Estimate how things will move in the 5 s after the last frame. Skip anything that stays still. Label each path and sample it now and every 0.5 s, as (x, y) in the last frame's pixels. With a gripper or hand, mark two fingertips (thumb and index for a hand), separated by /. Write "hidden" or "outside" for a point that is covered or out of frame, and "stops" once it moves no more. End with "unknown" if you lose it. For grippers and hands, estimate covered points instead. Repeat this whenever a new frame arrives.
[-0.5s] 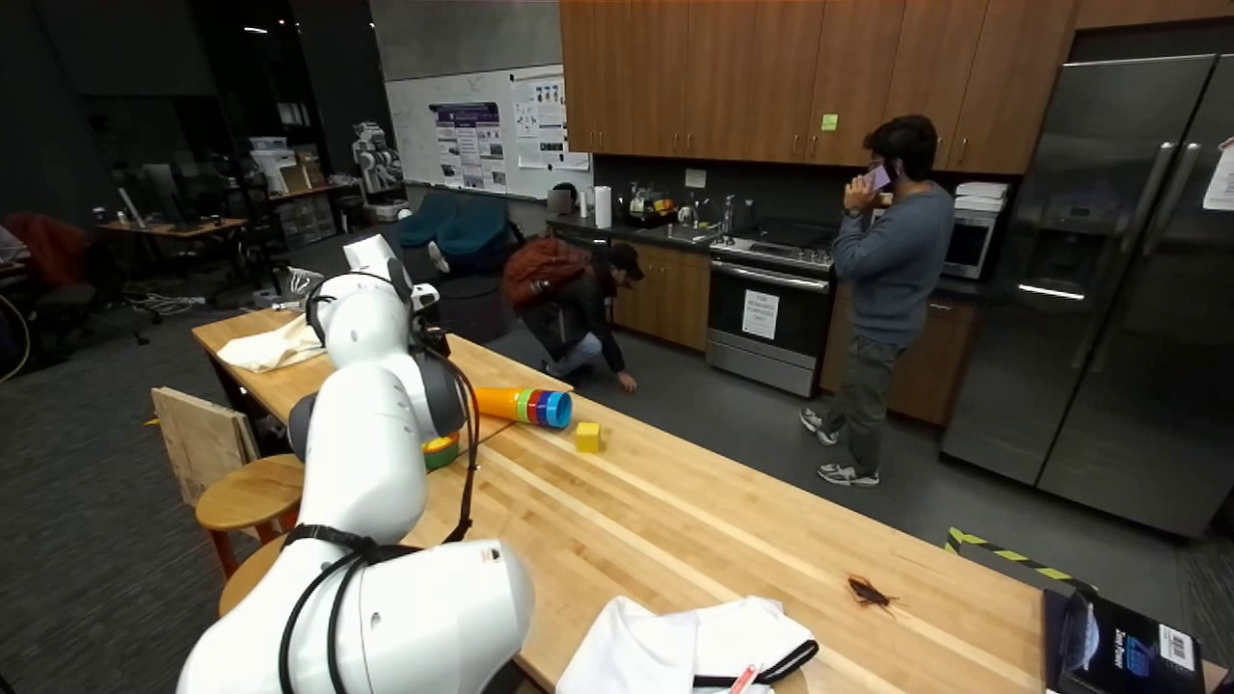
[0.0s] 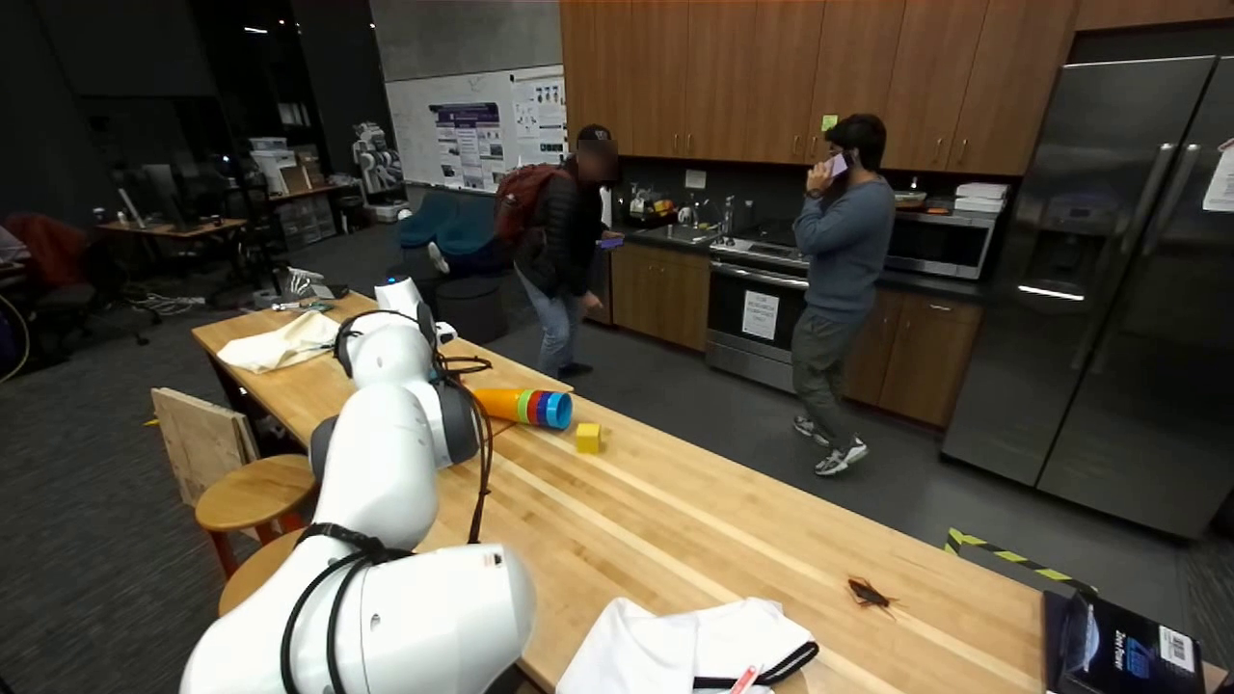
green block: hidden hidden hidden hidden hidden hidden hidden (459, 308) (451, 318) (445, 353) (443, 376)
hand of person in black jacket on the left: (600, 303)/(600, 310) (531, 310)/(531, 318) (462, 317)/(462, 326) (427, 313)/(427, 323) (477, 269)/(480, 282) (511, 238)/(513, 252) (497, 232)/(492, 243) (465, 228)/(458, 237) outside (391, 229)/(384, 235) (375, 229)/(367, 236)
hand of person in black jacket on the right: (611, 233)/(604, 241) (592, 244)/(583, 255) (574, 255)/(562, 270) (556, 259)/(542, 278) (539, 253)/(522, 268) (529, 246)/(508, 259) (507, 233)/(489, 245) (468, 227)/(457, 238) outside (391, 231)/(384, 241) (373, 233)/(366, 242)
hand of person in blue sweater on the right: (829, 179)/(831, 162) (740, 180)/(741, 164) (651, 181)/(652, 166) (559, 181)/(558, 168) (472, 180)/(474, 169) (403, 179)/(405, 168) outside outside outside outside outside
gripper: (453, 405)/(431, 405) (452, 403)/(429, 403) (452, 403)/(429, 403) (451, 401)/(428, 402) (432, 367)/(407, 369) (435, 343)/(408, 347) (462, 324)/(436, 329) (473, 306)/(449, 312) (462, 317)/(438, 320) (456, 349)/(436, 350) (456, 374)/(439, 373)

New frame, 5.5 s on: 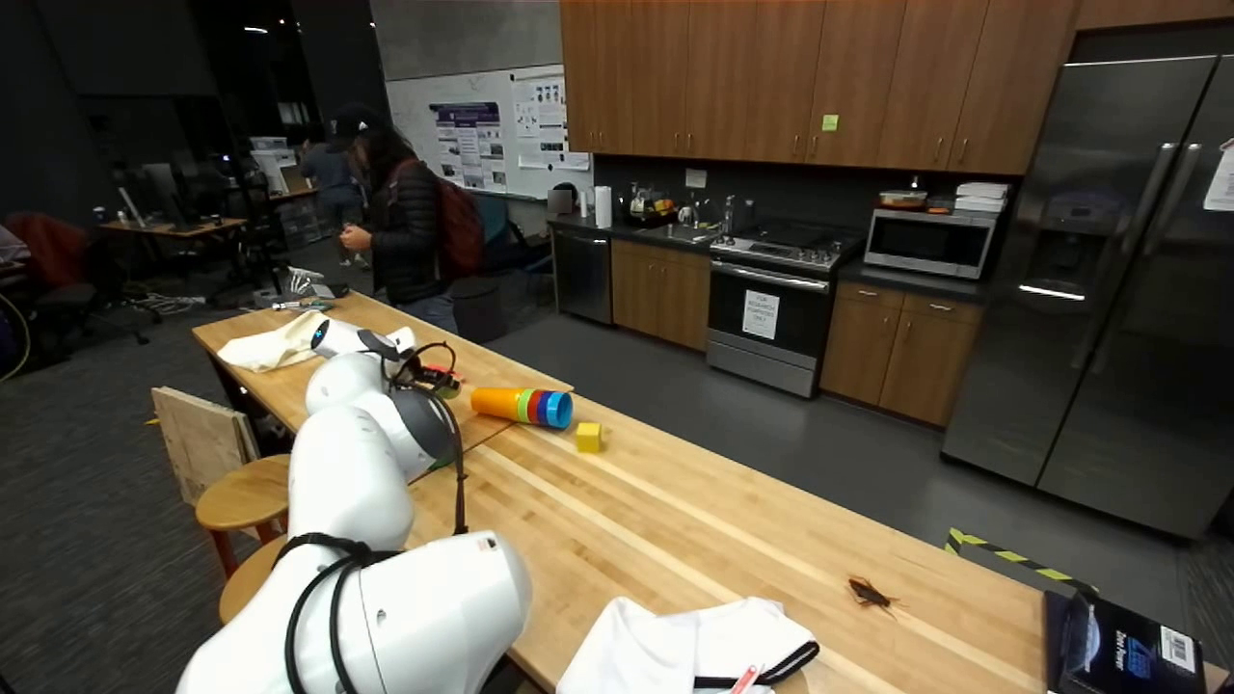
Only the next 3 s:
green block: (445, 389) (447, 394) (445, 405) (444, 402) (442, 403) (447, 414) (447, 414)

